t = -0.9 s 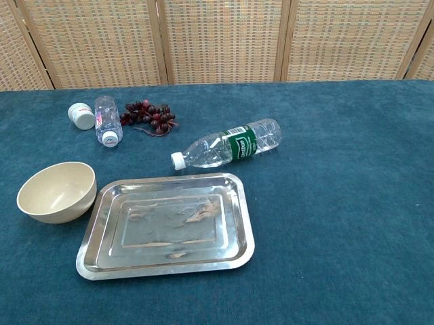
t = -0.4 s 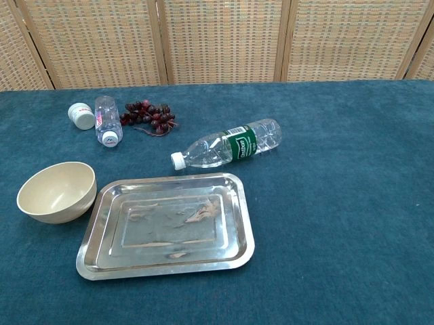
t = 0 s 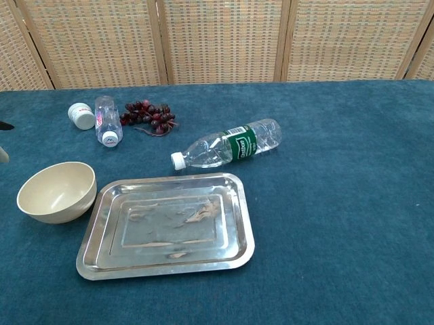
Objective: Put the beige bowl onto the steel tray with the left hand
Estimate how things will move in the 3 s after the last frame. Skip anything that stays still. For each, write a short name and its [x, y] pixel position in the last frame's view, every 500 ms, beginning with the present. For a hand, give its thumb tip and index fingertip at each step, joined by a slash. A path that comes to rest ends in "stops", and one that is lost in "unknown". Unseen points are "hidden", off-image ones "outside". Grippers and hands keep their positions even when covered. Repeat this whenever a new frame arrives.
beige bowl: [57, 192] [57, 192] [61, 188] [59, 152] [117, 183] [162, 214] [163, 217]
five-fingered robot hand: [0, 190]/[7, 160] [12, 219]/[34, 192] [28, 209]/[36, 198] [29, 174]/[31, 168] [82, 200]/[86, 195] [114, 229]/[148, 201] [103, 234]/[180, 171]

